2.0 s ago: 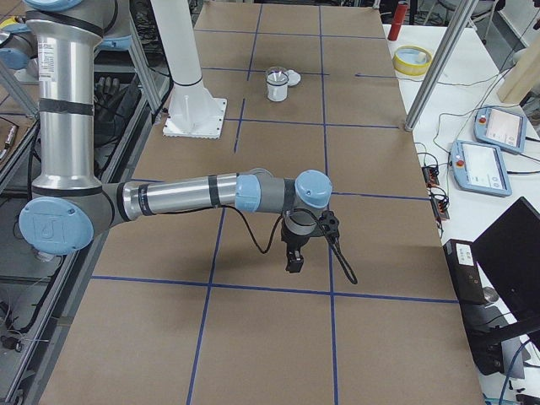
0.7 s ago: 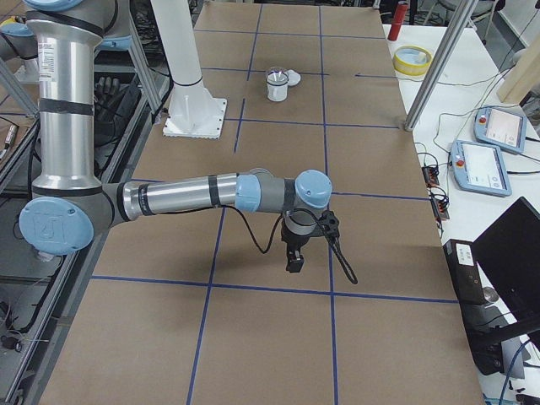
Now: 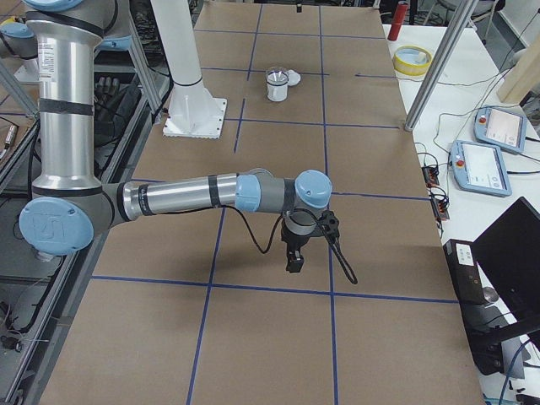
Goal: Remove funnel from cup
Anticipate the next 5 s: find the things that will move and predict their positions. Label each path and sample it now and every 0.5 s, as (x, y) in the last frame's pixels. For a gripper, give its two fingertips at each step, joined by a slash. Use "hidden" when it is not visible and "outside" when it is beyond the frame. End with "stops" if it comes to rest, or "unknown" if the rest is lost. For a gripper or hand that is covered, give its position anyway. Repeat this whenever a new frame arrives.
clear funnel: (277, 78) (277, 78) (277, 78) (277, 78) (277, 78) (277, 76) (277, 71) (277, 66) (290, 61) (308, 57) (325, 55)
robot's left gripper: (297, 10)/(298, 17) (285, 40)/(287, 48) (282, 66)/(282, 76) (278, 74)/(278, 84) (276, 79)/(276, 88) (277, 83)/(277, 89) (277, 85)/(277, 88) (276, 76)/(276, 77) (284, 53)/(284, 53) (304, 47)/(304, 47) (333, 53)/(333, 52)

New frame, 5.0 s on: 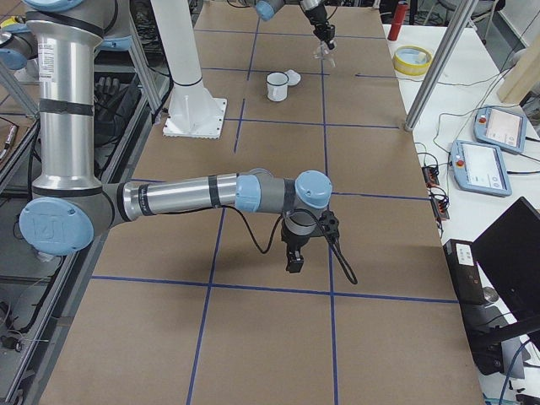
clear funnel: (324, 54) (333, 66) (341, 79) (341, 81) stops
robot's left gripper: (330, 52)/(330, 52) (351, 61)/(352, 61) (349, 73)/(350, 73) (346, 79)/(346, 79) (344, 80)/(348, 77) (338, 80)/(350, 75) (335, 74)/(346, 72) (318, 60)/(326, 63) (306, 55)/(308, 63) (289, 68)/(290, 76) (284, 72)/(285, 80)

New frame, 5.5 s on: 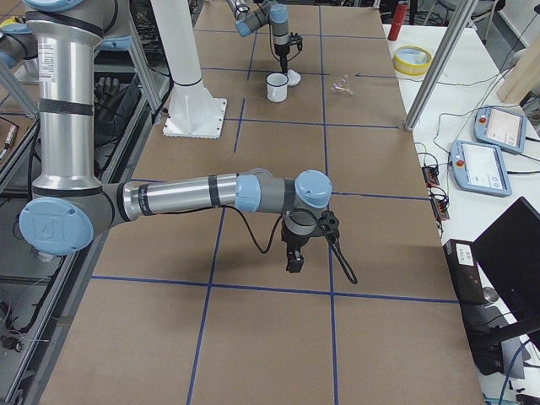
white lid with knob: (290, 78) (290, 78) (290, 78) (290, 78) (290, 78) (291, 78) (291, 77) (287, 72) (284, 67) (281, 64) (280, 69)
robot's left gripper: (284, 72)/(285, 80) (288, 70)/(288, 79) (291, 69)/(291, 78) (291, 71)/(291, 79) (291, 72)/(291, 78) (291, 72)/(291, 78) (292, 71)/(292, 74) (302, 46)/(302, 49) (294, 47)/(295, 50) (281, 62)/(283, 65) (278, 68)/(280, 72)

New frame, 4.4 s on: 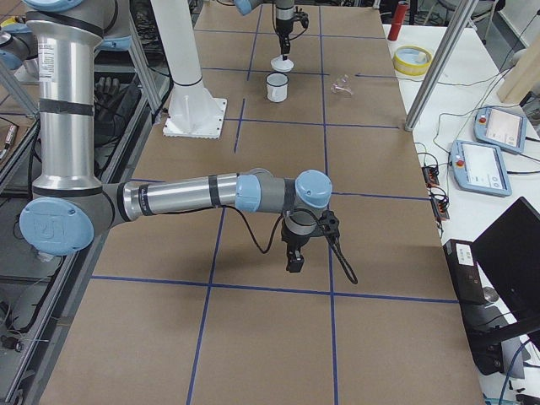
white lid with knob: (282, 63) (280, 68) (278, 73) (277, 76) stops
robot's left gripper: (283, 58)/(285, 62) (279, 67)/(280, 71) (279, 69)/(280, 73) (279, 70)/(280, 74) (278, 64)/(282, 75) (289, 55)/(291, 65) (316, 29)/(317, 39) (331, 0)/(330, 11) outside/(319, 6) (313, 1)/(310, 7) outside/(310, 0)

